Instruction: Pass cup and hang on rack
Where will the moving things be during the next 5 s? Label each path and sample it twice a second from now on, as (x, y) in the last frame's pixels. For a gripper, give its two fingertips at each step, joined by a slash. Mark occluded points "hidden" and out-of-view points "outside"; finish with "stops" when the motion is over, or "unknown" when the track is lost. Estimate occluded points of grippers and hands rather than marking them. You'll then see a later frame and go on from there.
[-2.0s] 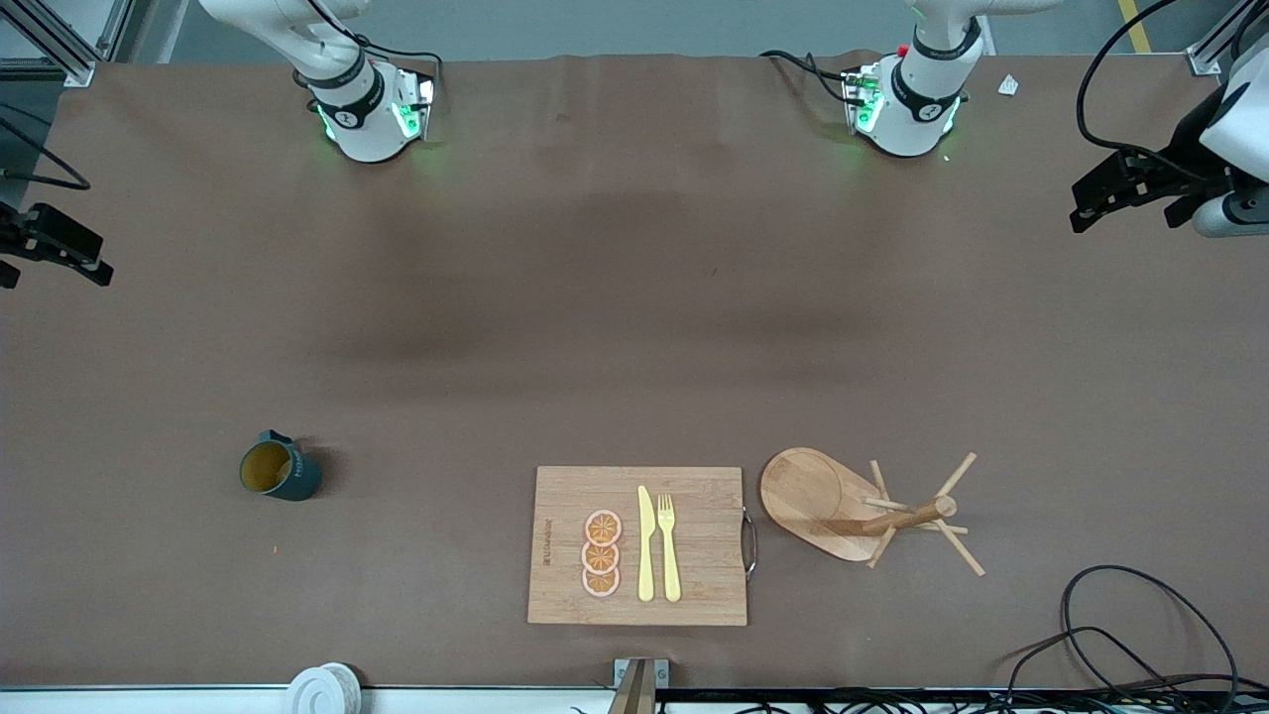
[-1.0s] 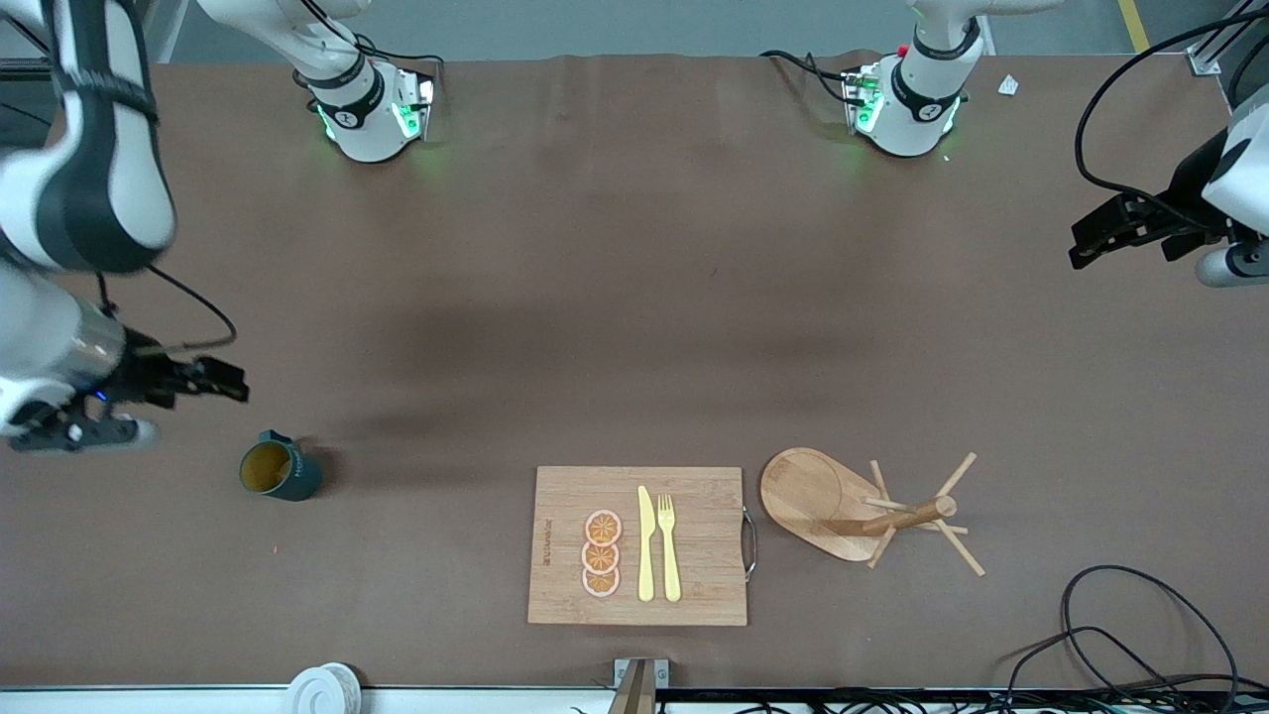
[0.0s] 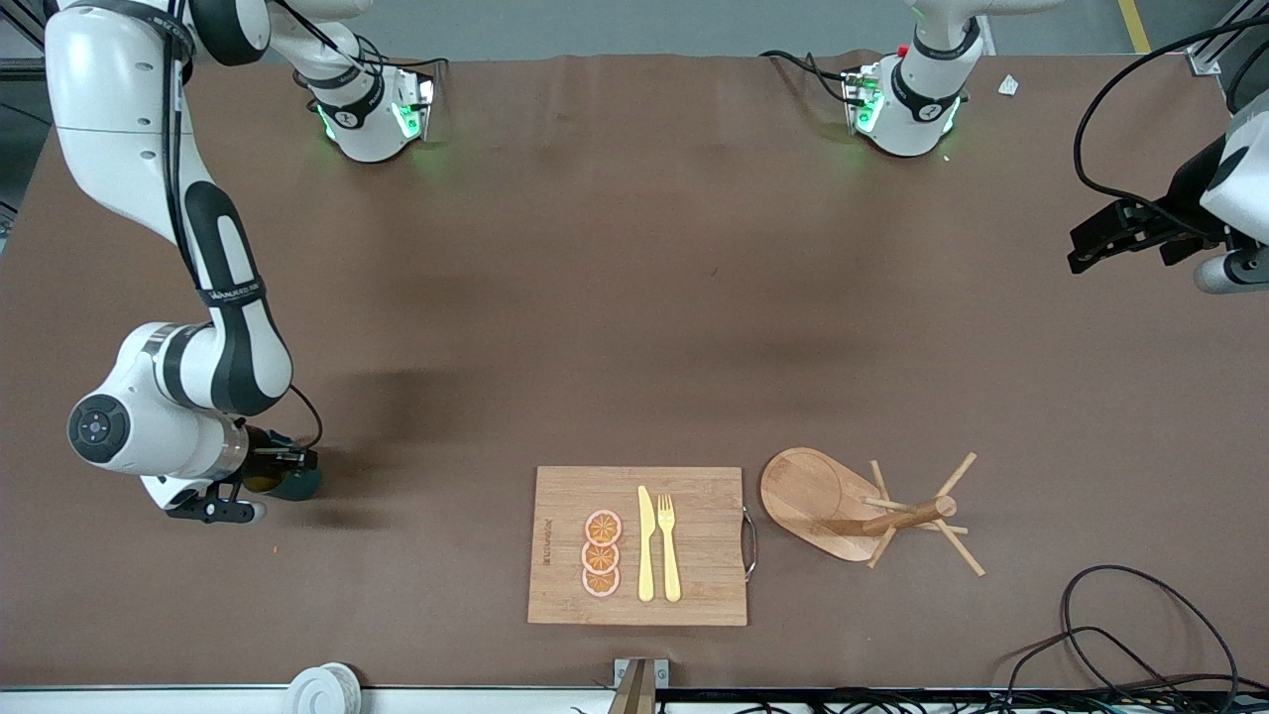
dark teal mug: (283, 470) (289, 468) (409, 449) (581, 398) (627, 394) stops
robot's left gripper: (1075, 267)/(1159, 259) (1080, 264)/(1166, 256) (1078, 264)/(1164, 256) (1070, 269)/(1154, 263) (1026, 291)/(1105, 289) (952, 314)/(1027, 311) (845, 365)/(916, 356) (719, 390)/(782, 367) (629, 412)/(676, 376) (593, 395)/(630, 357) (589, 398)/(617, 358)
robot's right gripper: (281, 461)/(310, 463) (298, 468)/(301, 468) (429, 427)/(432, 426) (595, 381)/(598, 378) (631, 375)/(642, 364) (507, 433)/(560, 398) (208, 446)/(288, 432) (105, 402)/(188, 396) (78, 397)/(159, 392) (70, 372)/(152, 365) (54, 315)/(139, 310)

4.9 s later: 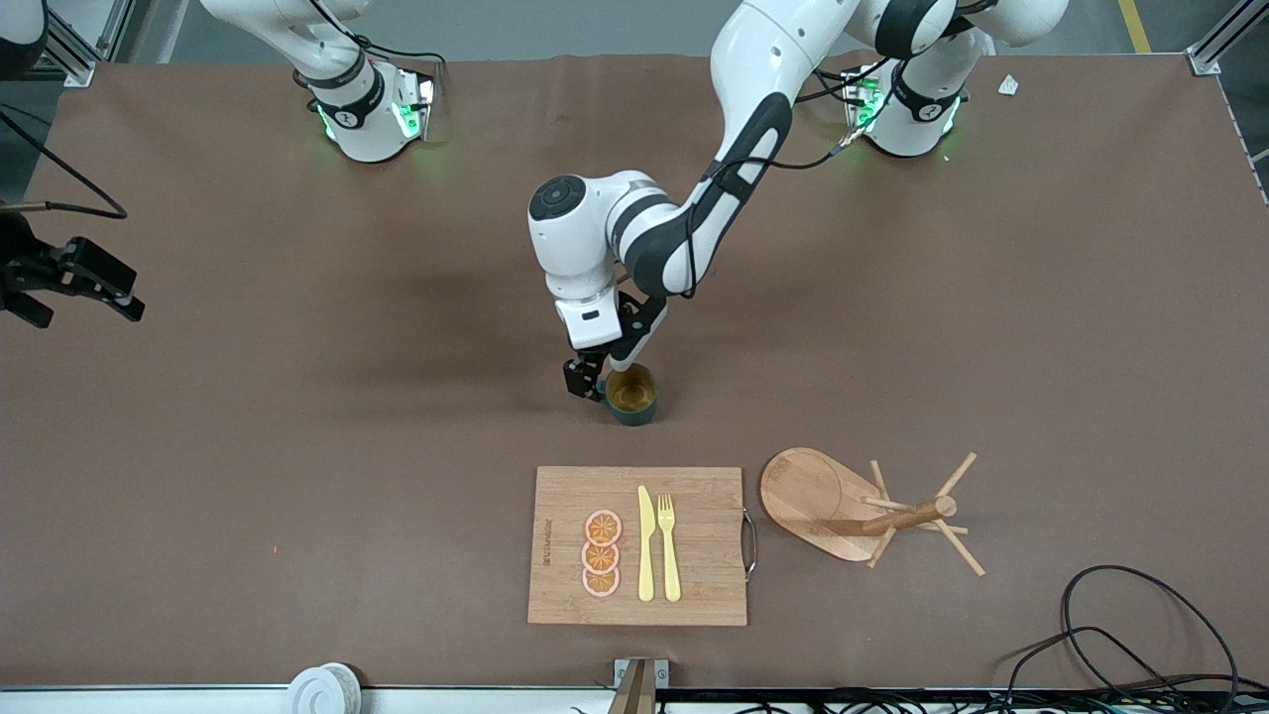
dark teal mug: (629, 393) (629, 393) (630, 391) (637, 385) (638, 386) (638, 388) (638, 389) (642, 393) (657, 400) (725, 412) (794, 424)
robot's left gripper: (593, 396)/(623, 356) (582, 402)/(609, 362) (600, 395)/(624, 354) (604, 367)/(631, 329) (606, 363)/(628, 338) (598, 368)/(622, 345) (604, 379)/(625, 358) (608, 372)/(615, 364) (614, 387)/(622, 377) (701, 395)/(706, 381) (822, 412)/(824, 396)
robot's right gripper: (53, 322)/(138, 316) (55, 308)/(140, 303) (4, 297)/(94, 295) outside/(79, 291) stops

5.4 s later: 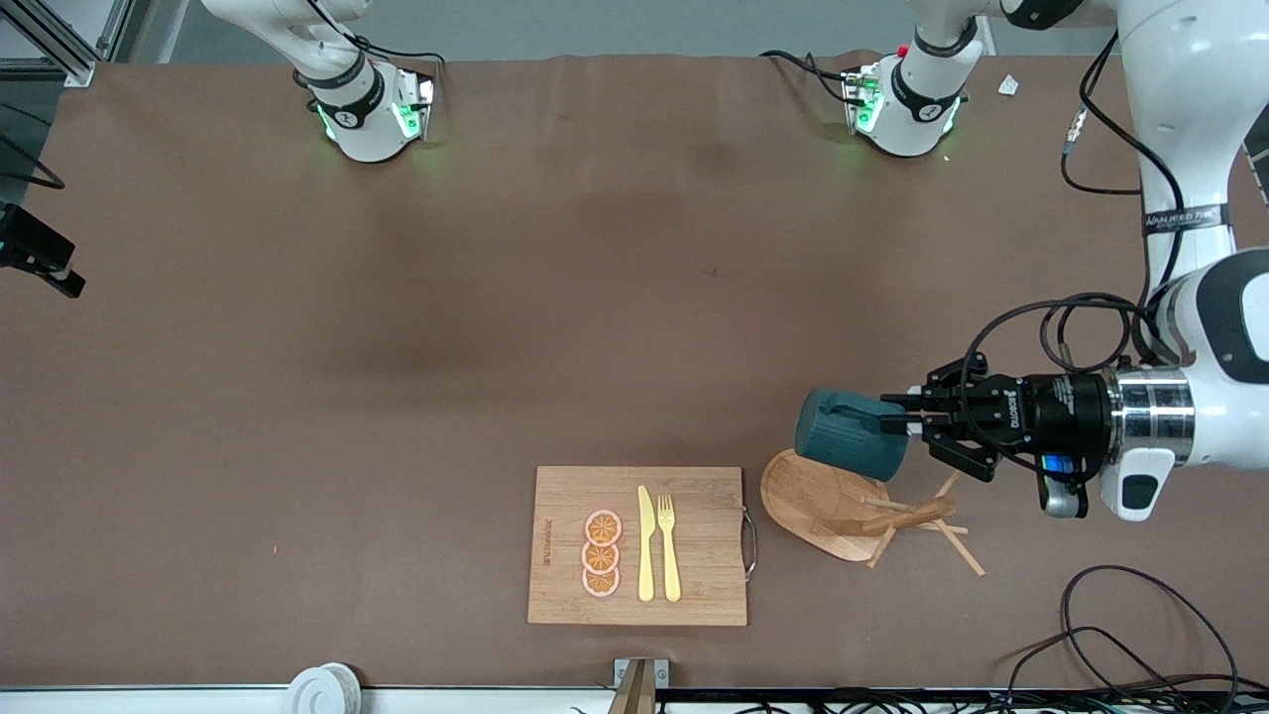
dark teal mug: (851, 434) (849, 456) (851, 478) (854, 498) (857, 518) (868, 522) (869, 519) stops
robot's left gripper: (880, 422)/(880, 406) (878, 452)/(878, 435) (874, 465)/(873, 449) (879, 497)/(876, 480) (888, 516)/(884, 499) (895, 522)/(890, 505) (905, 523)/(901, 506) (910, 538)/(898, 487) (920, 530)/(907, 455) (905, 474)/(924, 414) (1001, 435)/(1069, 403)

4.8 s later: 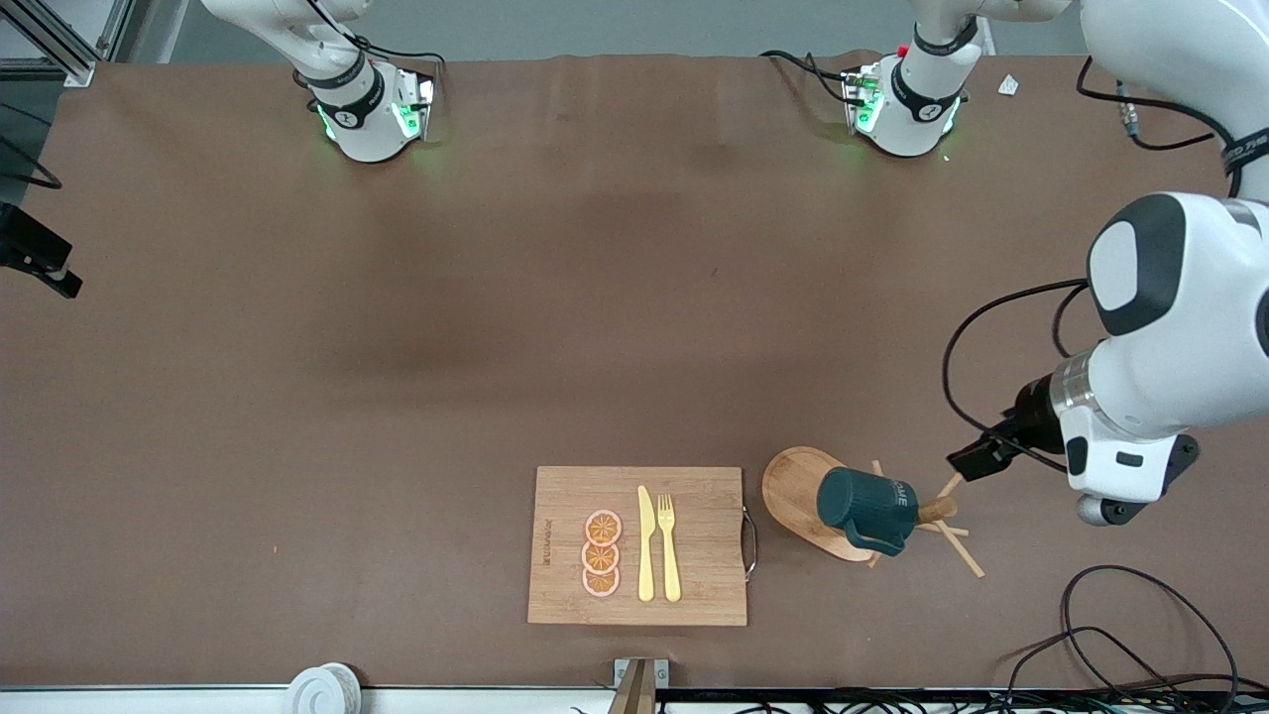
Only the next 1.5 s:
robot's left gripper: (956, 462)/(1007, 421) (1054, 381)/(1137, 359) (1087, 302)/(1176, 287) (1082, 260)/(1166, 251)

